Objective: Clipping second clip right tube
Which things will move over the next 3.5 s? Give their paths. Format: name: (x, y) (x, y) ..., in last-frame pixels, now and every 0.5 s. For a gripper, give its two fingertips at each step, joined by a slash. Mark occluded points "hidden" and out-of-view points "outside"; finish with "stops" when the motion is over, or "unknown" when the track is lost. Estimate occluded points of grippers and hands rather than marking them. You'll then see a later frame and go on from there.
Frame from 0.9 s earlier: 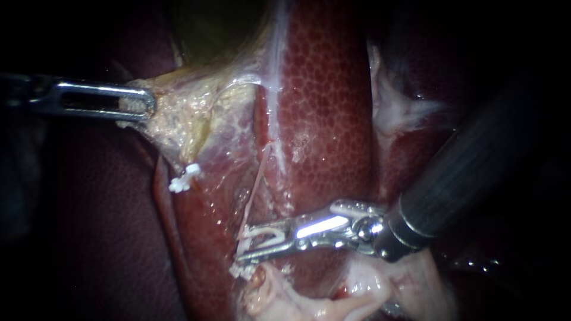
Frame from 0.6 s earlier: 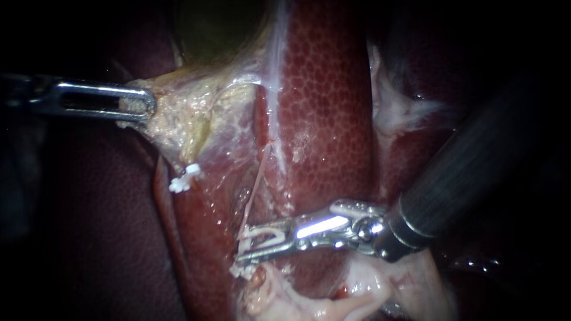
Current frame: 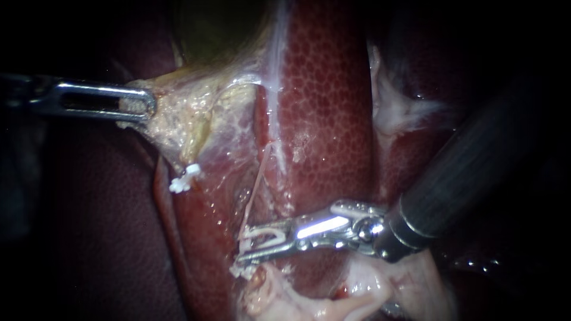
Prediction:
white surgical clip: (263, 242) (281, 239) (305, 227) (314, 218) (303, 219) (288, 221) (273, 224) (272, 223)
thin pink tube: (254, 196) (265, 196) (277, 196) stops
right gripper: (237, 261)/(245, 230) (254, 261)/(262, 228) (276, 248)/(282, 219) (286, 238)/(290, 210) (275, 238)/(279, 211) (259, 240)/(265, 215) (244, 242)/(251, 218) (244, 231)/(248, 222)

